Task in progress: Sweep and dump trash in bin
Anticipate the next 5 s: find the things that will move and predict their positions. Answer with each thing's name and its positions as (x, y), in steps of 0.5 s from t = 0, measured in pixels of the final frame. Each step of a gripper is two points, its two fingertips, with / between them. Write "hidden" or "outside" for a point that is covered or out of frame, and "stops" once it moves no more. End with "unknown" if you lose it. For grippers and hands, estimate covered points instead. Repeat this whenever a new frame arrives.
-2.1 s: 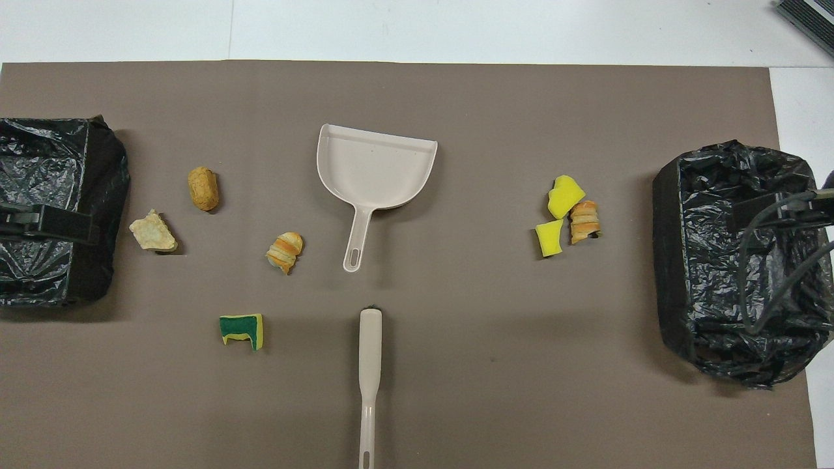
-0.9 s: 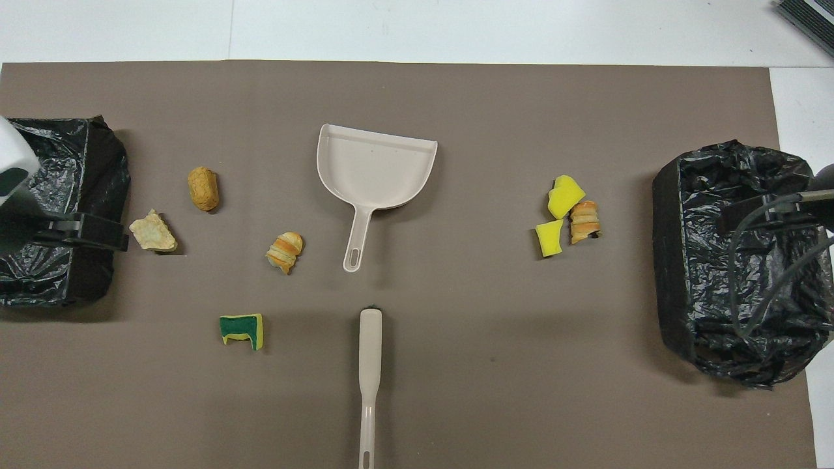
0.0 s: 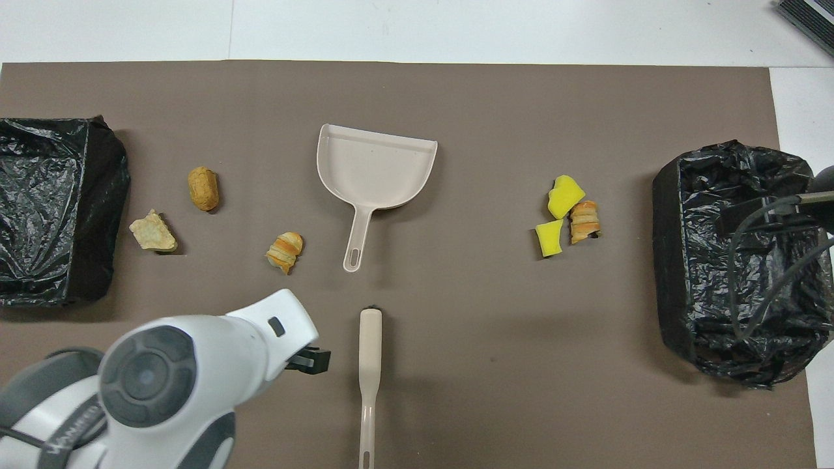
beige hand brush: (370, 387) (370, 387) (367, 389) (342, 388) (267, 351) (173, 289) (122, 253) (144, 251) (205, 251) (211, 240) (178, 226)
golden-brown nugget: (203, 188) (203, 188) (203, 188) (203, 188) (203, 188) (203, 188) (203, 188) (203, 188) (235, 182) (264, 178) (263, 181)
pale bread chunk: (154, 232) (154, 232) (154, 232) (154, 232) (154, 232) (154, 232) (154, 232) (168, 231) (227, 231) (266, 232) (265, 232)
striped croissant piece: (284, 251) (284, 251) (284, 251) (284, 251) (284, 251) (284, 251) (284, 251) (284, 251) (293, 253) (301, 255) (301, 255)
robot's left gripper: (313, 352)/(257, 341) (383, 402)/(332, 390) (384, 412)/(357, 407) (350, 414)/(336, 412) (277, 373)/(262, 374) (177, 309)/(161, 312) (116, 267)/(99, 267) (141, 280)/(126, 280) (222, 275)/(209, 276) (221, 258)/(207, 259) (187, 248)/(173, 251)
robot's right gripper: (791, 223)/(721, 227) (715, 227)/(649, 235) (534, 225)/(477, 219) (462, 235)/(409, 223) (421, 241)/(371, 231) (386, 251)/(339, 240) (379, 254)/(334, 247) (366, 242)/(333, 237) (364, 238)/(348, 235) (369, 235)/(353, 233) (372, 238)/(351, 236)

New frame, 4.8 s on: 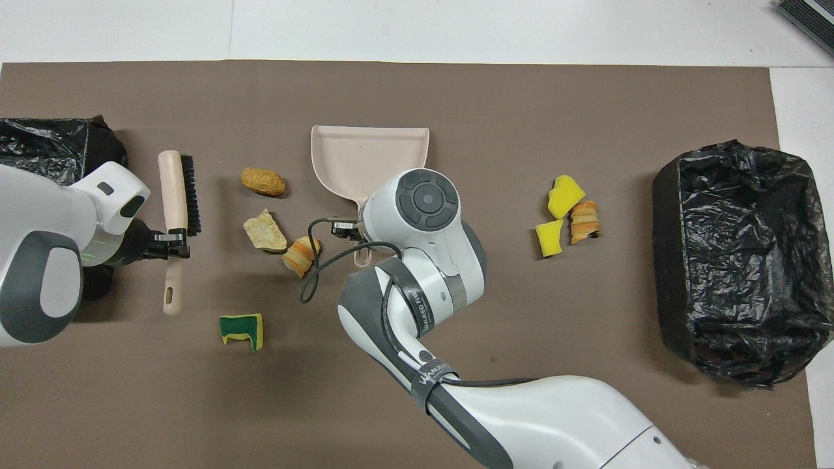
beige dustpan: (369, 172) (367, 172) (391, 157) (403, 207) (413, 250) (401, 272) (391, 287) (396, 301) (392, 303) stops
beige hand brush: (176, 227) (184, 225) (189, 225) (196, 227) (200, 210) (227, 202) (237, 221) (233, 226) (248, 252) (305, 300) (320, 309)
golden-brown nugget: (263, 181) (263, 181) (263, 181) (263, 181) (263, 181) (275, 186) (296, 197) (309, 205) (318, 206) (341, 211) (349, 212)
pale bread chunk: (265, 232) (265, 232) (265, 232) (265, 232) (265, 232) (265, 232) (273, 240) (283, 251) (300, 267) (344, 307) (372, 328)
striped croissant piece: (301, 255) (301, 255) (301, 255) (301, 255) (301, 255) (301, 255) (308, 258) (318, 263) (338, 268) (392, 282) (406, 294)
robot's left gripper: (184, 250)/(170, 253) (192, 248)/(178, 250) (195, 249)/(182, 251) (203, 249)/(190, 251) (202, 234)/(190, 233) (225, 220)/(213, 216) (241, 251)/(231, 244) (214, 246)/(203, 239) (243, 272)/(232, 266) (296, 319)/(286, 312) (324, 346)/(313, 339)
robot's right gripper: (372, 237)/(352, 235) (371, 239)/(355, 238) (408, 228)/(392, 229) (455, 262)/(440, 271) (490, 289)/(480, 303) (483, 306)/(476, 321) (468, 318)/(460, 333) (475, 334)/(466, 348) (468, 337)/(459, 351) (461, 338)/(452, 352) (461, 338)/(452, 352)

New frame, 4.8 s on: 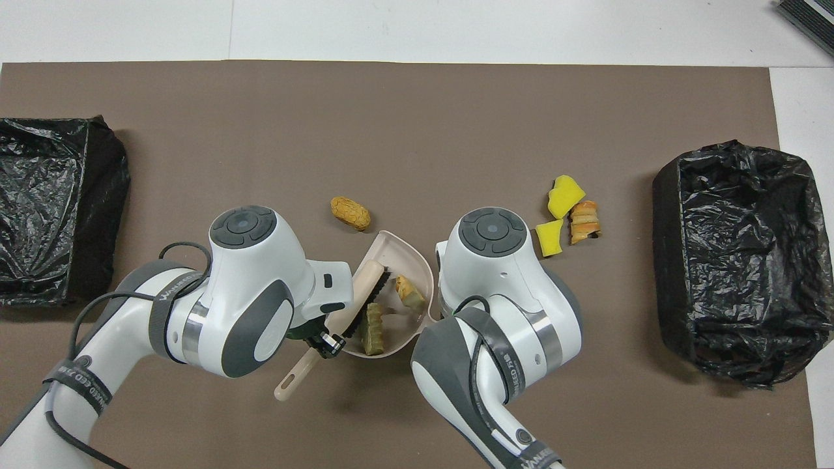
beige dustpan: (387, 304) (387, 304) (397, 287) (402, 277) (400, 276) (393, 291) (391, 308) (397, 312) stops
beige hand brush: (334, 328) (292, 269) (283, 233) (318, 249) (326, 263) (292, 275) (255, 313) (240, 361) (256, 373) (306, 354) (350, 338)
golden-brown nugget: (349, 212) (349, 212) (349, 212) (378, 242) (397, 262) (391, 278) (386, 295) (390, 299) stops
pale bread chunk: (371, 328) (373, 327) (383, 311) (386, 302) (386, 301) (385, 317) (390, 334) (397, 338) stops
striped croissant piece: (409, 292) (399, 300) (405, 287) (412, 280) (415, 282) (412, 295) (411, 308) (416, 311) stops
green and yellow sponge: hidden (241, 330) (241, 330) (241, 330) (241, 330) (241, 330) (241, 330) hidden hidden hidden (366, 296)
robot's left gripper: (326, 350)/(316, 343) (281, 294)/(270, 288) (271, 247)/(261, 240) (302, 270)/(294, 261) (323, 293)/(313, 285) (298, 289)/(283, 288) (273, 317)/(259, 324) (251, 381)/(238, 391) (270, 382)/(257, 389) (312, 358)/(300, 362) (365, 354)/(352, 358)
robot's right gripper: (461, 338)/(452, 352) (461, 338)/(452, 352) (468, 326)/(458, 340) (473, 315)/(464, 328) (474, 313)/(465, 326) (470, 305)/(464, 320) (475, 307)/(474, 323) stops

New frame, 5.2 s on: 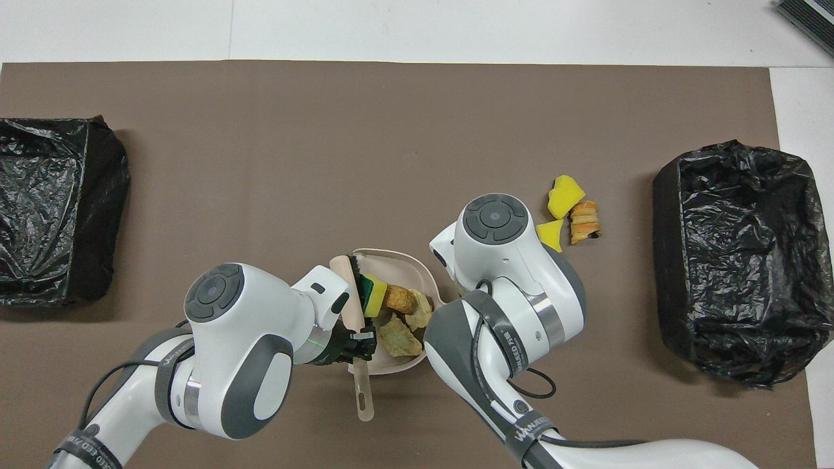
beige dustpan: (397, 313) (397, 313) (397, 313) (397, 311) (397, 289) (398, 266) (422, 241) (477, 226) (602, 242) (734, 279) (817, 299)
beige hand brush: (354, 336) (343, 346) (368, 379) (361, 388) (312, 344) (263, 300) (217, 274) (238, 287) (310, 336) (366, 390) (375, 400)
golden-brown nugget: (397, 300) (396, 298) (395, 298) (395, 296) (394, 276) (394, 256) (421, 231) (474, 215) (598, 229) (724, 263) (807, 282)
pale bread chunk: (399, 339) (399, 339) (400, 339) (400, 337) (396, 316) (393, 295) (416, 272) (469, 258) (596, 273) (726, 309) (809, 324)
striped croissant piece: (417, 311) (417, 311) (417, 311) (417, 310) (416, 290) (416, 270) (442, 248) (495, 233) (621, 249) (751, 284) (833, 309)
green and yellow sponge: (373, 294) (368, 306) (389, 309) (394, 319) (378, 313) (364, 307) (386, 283) (440, 269) (573, 289) (706, 327) (792, 351)
robot's left gripper: (368, 352)/(355, 356) (355, 364)/(341, 367) (378, 392)/(364, 395) (377, 409)/(362, 412) (359, 392)/(344, 397) (280, 321)/(264, 326) (226, 295)/(211, 300) (248, 309)/(232, 313) (322, 354)/(307, 356) (375, 408)/(361, 409) (386, 424)/(372, 425)
robot's right gripper: (478, 306)/(478, 322) (478, 306)/(478, 322) (478, 306)/(478, 322) (478, 306)/(478, 322) (487, 302)/(485, 319) (479, 277)/(476, 294) (500, 259)/(497, 275) (556, 243)/(554, 259) (689, 252)/(692, 270) (832, 280)/outside outside

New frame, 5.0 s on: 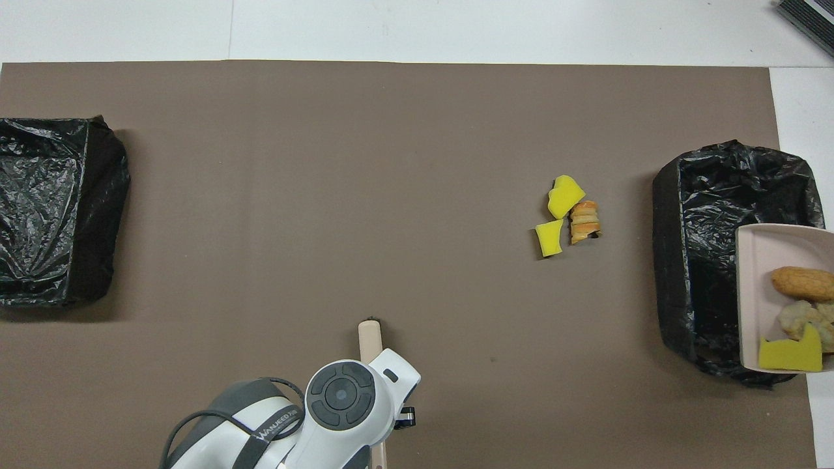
beige dustpan: (816, 300) (833, 275) (833, 258) (833, 262) (833, 260) (831, 256) (774, 222) (664, 164) (559, 155) (452, 163) (405, 185)
golden-brown nugget: (805, 283) (831, 265) (805, 250) (732, 269) (713, 238) (702, 221) hidden (702, 221) stops
pale bread chunk: (808, 324) (833, 305) (821, 287) (808, 302) (766, 272) (743, 257) stops
striped croissant piece: (833, 309) hidden (832, 270) (813, 273) (781, 286) hidden (764, 293) stops
green and yellow sponge: (791, 352) (819, 324) (802, 305) (741, 305) (735, 308) stops
robot's left gripper: (386, 424)/(372, 425) (392, 417)/(363, 420) (362, 354)/(308, 365) (239, 279)/(182, 288) (144, 260)/(77, 262) (99, 242)/(22, 243) (87, 239)/(11, 240) (88, 238)/(12, 239) (92, 239)/(16, 238) (83, 237)/(6, 237) (79, 236)/(3, 237)
robot's right gripper: outside outside outside outside outside outside outside (768, 204)/(758, 221) (636, 223)/(619, 232) (484, 244)/(466, 247) (418, 262)/(400, 262)

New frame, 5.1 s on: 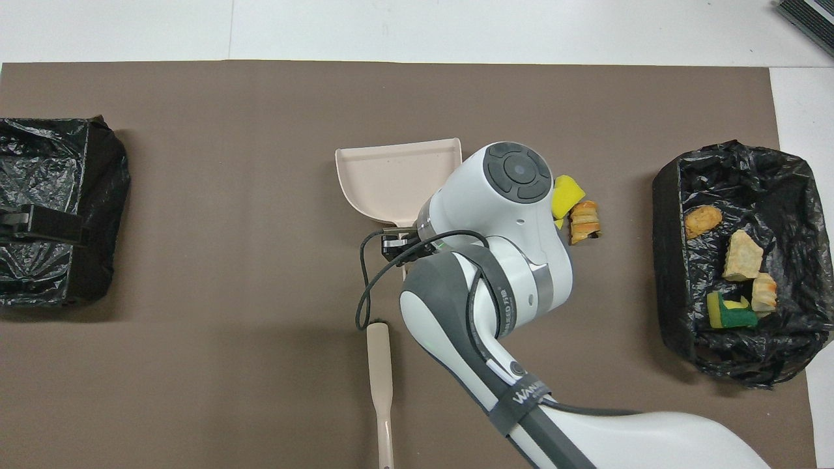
beige dustpan: (400, 188) (382, 188) (382, 189) (382, 189) (382, 189) (382, 189) (382, 189) (382, 189) (382, 189) (386, 188) (395, 188)
beige hand brush: (382, 401) (382, 401) (382, 401) (382, 401) (382, 401) (382, 401) (382, 401) (382, 401) (383, 401) (398, 396) (409, 395)
robot's left gripper: (79, 236)/(3, 237) (99, 247)/(26, 247) (95, 248)/(21, 248) (118, 238)/(46, 235) (238, 219)/(178, 207) (328, 199)/(275, 191) (394, 218)/(344, 211) (412, 246)/(365, 239) (407, 254)/(360, 249) (397, 263)/(380, 262) (395, 260)/(378, 259)
robot's right gripper: (415, 261)/(398, 261) (393, 261)/(377, 261) (397, 261)/(364, 261) (442, 252)/(390, 249) (437, 326)/(380, 320) (419, 436)/(362, 426) (403, 445)/(354, 440) (400, 442)/(360, 438) (402, 446)/(377, 446) (402, 439)/(388, 440) (443, 430)/(427, 432)

